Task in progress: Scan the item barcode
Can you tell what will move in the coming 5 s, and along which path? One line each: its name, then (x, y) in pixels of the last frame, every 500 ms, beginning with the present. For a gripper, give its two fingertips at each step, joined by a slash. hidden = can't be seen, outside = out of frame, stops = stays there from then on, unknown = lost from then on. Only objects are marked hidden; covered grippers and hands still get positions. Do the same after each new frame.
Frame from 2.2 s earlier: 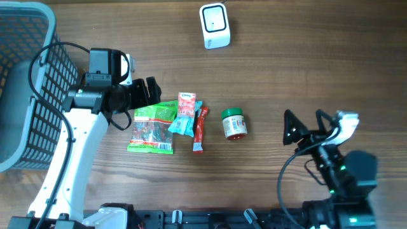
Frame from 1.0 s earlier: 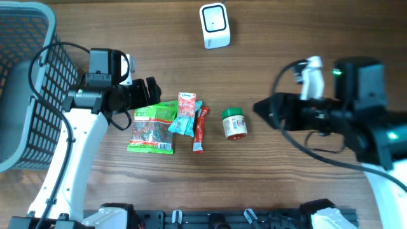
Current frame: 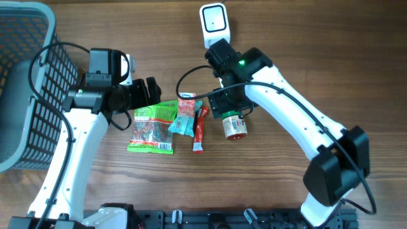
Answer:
small jar with green lid: (234, 123) (234, 123) (234, 124) (233, 124) (234, 124) (234, 123) (235, 123) (234, 123) (232, 120) (232, 114) (233, 103)
robot's right gripper: (217, 112)/(242, 105) (217, 109)/(240, 102) (217, 112)/(239, 105) (218, 114)/(238, 107) (218, 115)/(240, 107) (217, 117)/(243, 106) (223, 118)/(242, 110) (223, 118)/(243, 112) (223, 118)/(243, 114) (222, 111)/(241, 108) (223, 92)/(244, 89)

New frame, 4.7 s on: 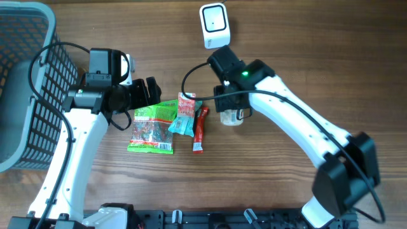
small jar with green lid: (231, 112) (233, 97) (235, 99) (238, 107) (239, 110) (239, 111) (240, 112) stops
robot's right gripper: (222, 102)/(241, 100) (225, 85)/(247, 83) (229, 97)/(249, 93) (231, 107)/(250, 102) (231, 107)/(250, 103) (229, 109)/(258, 102) (238, 91)/(273, 86) (229, 98)/(260, 99) (231, 101)/(261, 105) (229, 106)/(256, 109) (233, 110)/(255, 111)

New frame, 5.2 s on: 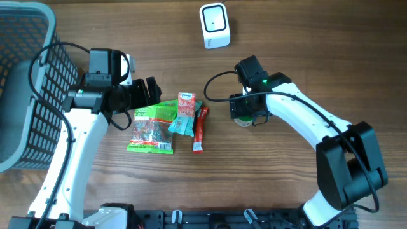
robot's right gripper: (234, 111)/(256, 110) (232, 112)/(260, 108) (233, 112)/(258, 108) (233, 113)/(257, 110) (234, 114)/(256, 111) (236, 115)/(260, 107) (233, 111)/(258, 103) (236, 111)/(257, 106) (237, 116)/(257, 111) (237, 117)/(257, 112) (241, 120)/(259, 116)

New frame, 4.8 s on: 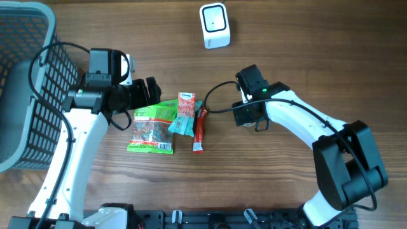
small jar with green lid: (249, 114) (251, 107) (252, 59) (232, 34) (219, 20) (212, 13) (217, 12) (233, 12) (277, 61) (306, 102) (317, 116)
robot's right gripper: (239, 117)/(256, 113) (239, 107)/(258, 102) (236, 63)/(258, 58) (217, 31)/(239, 26) (204, 17)/(223, 12) (202, 7)/(221, 2) (212, 2)/outside (218, 4)/outside (271, 79)/(294, 75) (303, 104)/(322, 110) (302, 111)/(331, 122)

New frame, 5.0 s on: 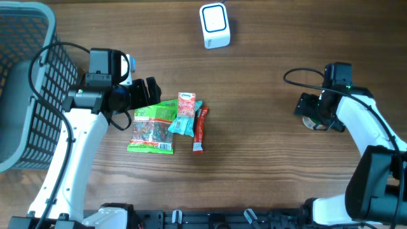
red tissue pack: (186, 104) (186, 104) (186, 104) (186, 104) (188, 105) (203, 106) (240, 107) hidden hidden (256, 108) (264, 106)
robot's right gripper: (302, 111)/(331, 122) (292, 82)/(323, 93) (226, 86)/(245, 87) (194, 100)/(212, 100) (186, 106)/(197, 107) (190, 101)/(194, 101) (241, 107)/(246, 106) (256, 103)/(260, 102) (261, 106)/(265, 105) (254, 108)/(266, 106) (260, 108)/(272, 107)

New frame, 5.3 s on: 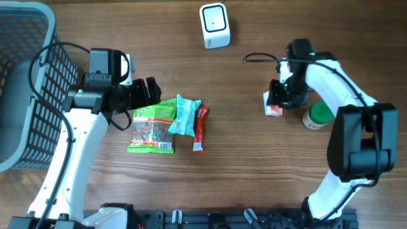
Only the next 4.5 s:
robot's right gripper: (269, 103)/(280, 105) (265, 102)/(274, 103) (278, 95)/(289, 96) (278, 104)/(287, 106) (278, 108)/(279, 108) (284, 101)/(284, 101) (275, 110)/(275, 110) (270, 112)/(273, 111) (261, 116)/(270, 113) (262, 104)/(274, 101)

